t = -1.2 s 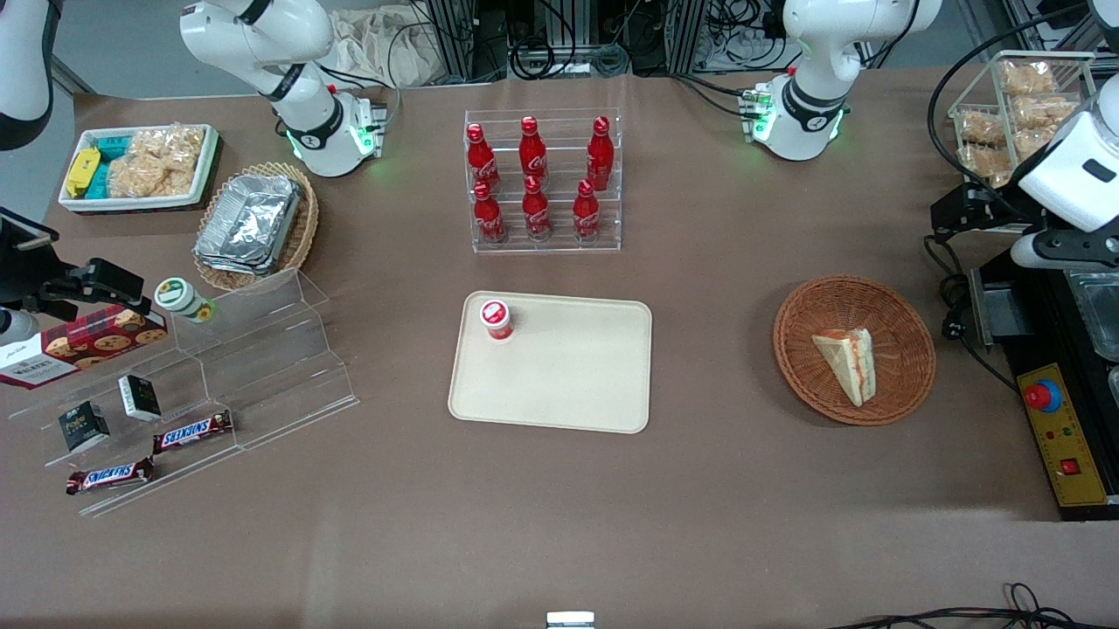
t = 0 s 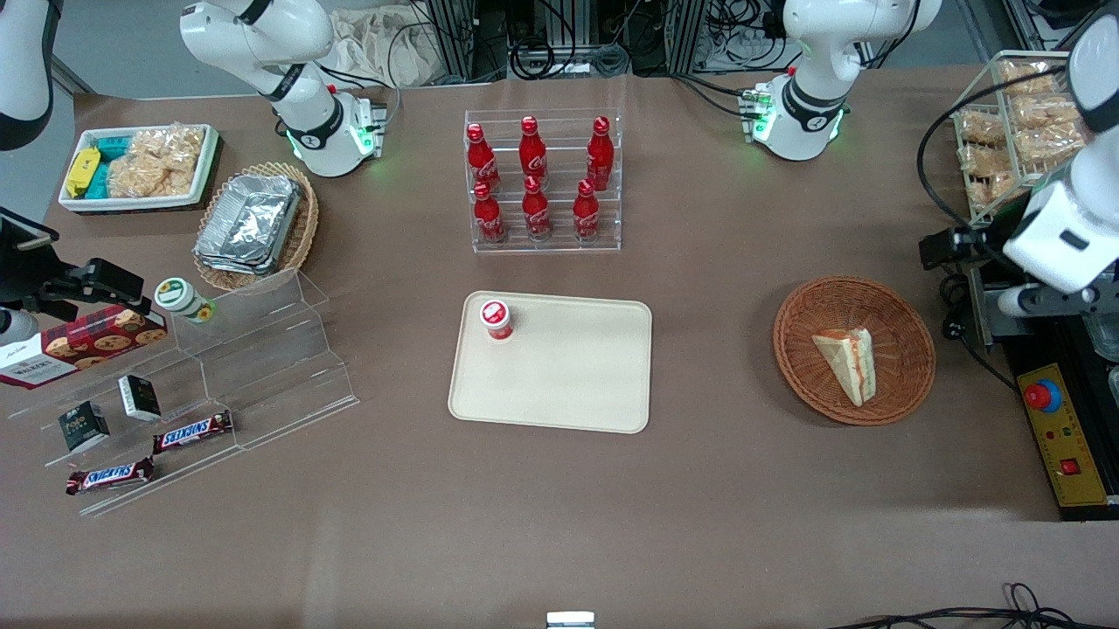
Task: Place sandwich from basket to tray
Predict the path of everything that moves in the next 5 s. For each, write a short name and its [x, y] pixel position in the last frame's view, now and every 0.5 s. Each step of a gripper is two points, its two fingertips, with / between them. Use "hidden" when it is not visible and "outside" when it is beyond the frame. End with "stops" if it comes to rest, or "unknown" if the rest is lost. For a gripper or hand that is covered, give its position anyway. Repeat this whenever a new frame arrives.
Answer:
triangular wrapped sandwich: [848, 362] [848, 362] [848, 362] [848, 362] [850, 361] [864, 351] [887, 327] [893, 247] [755, 230] [671, 241] hidden
gripper: [926, 272]/[998, 267] [900, 344]/[953, 324] [860, 361]/[905, 342] [850, 372]/[892, 353] [844, 375]/[883, 358] [853, 373]/[866, 367] [888, 341]/[902, 336] [894, 261]/[910, 259] [743, 211]/[759, 211] [623, 271]/[636, 272] [606, 350]/[617, 352]

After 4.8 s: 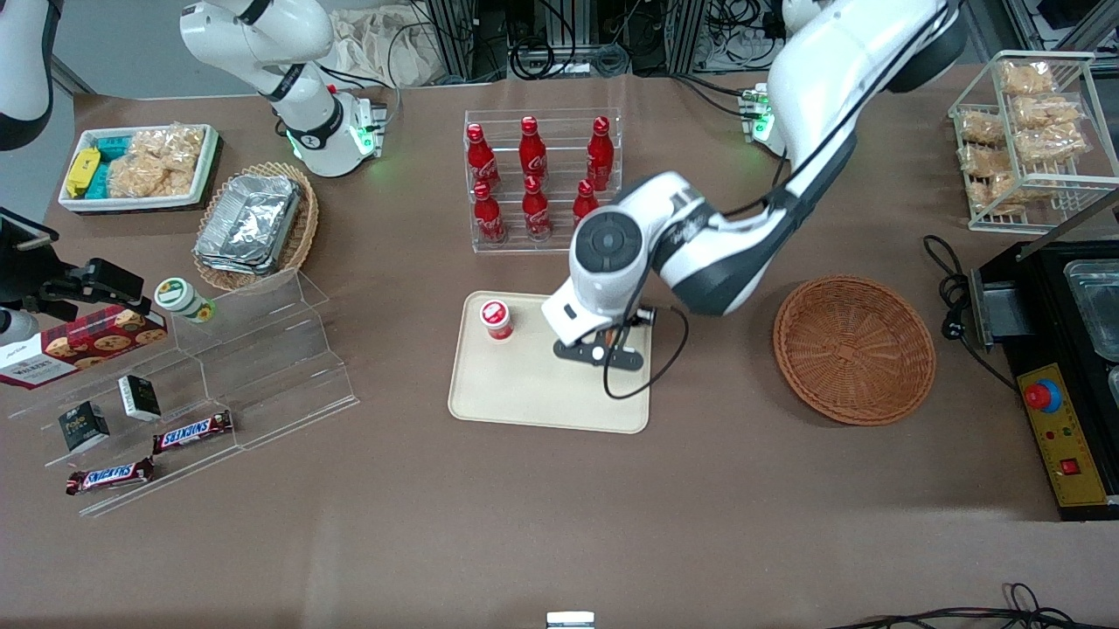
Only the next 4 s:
gripper: [603, 328]/[616, 330] [603, 358]/[614, 360] [597, 367]/[612, 370] [590, 370]/[636, 378] [660, 347]/[721, 346] [729, 346]/[796, 341] [841, 345]/[913, 346] [915, 336]/[990, 342] [927, 297]/[1002, 302]

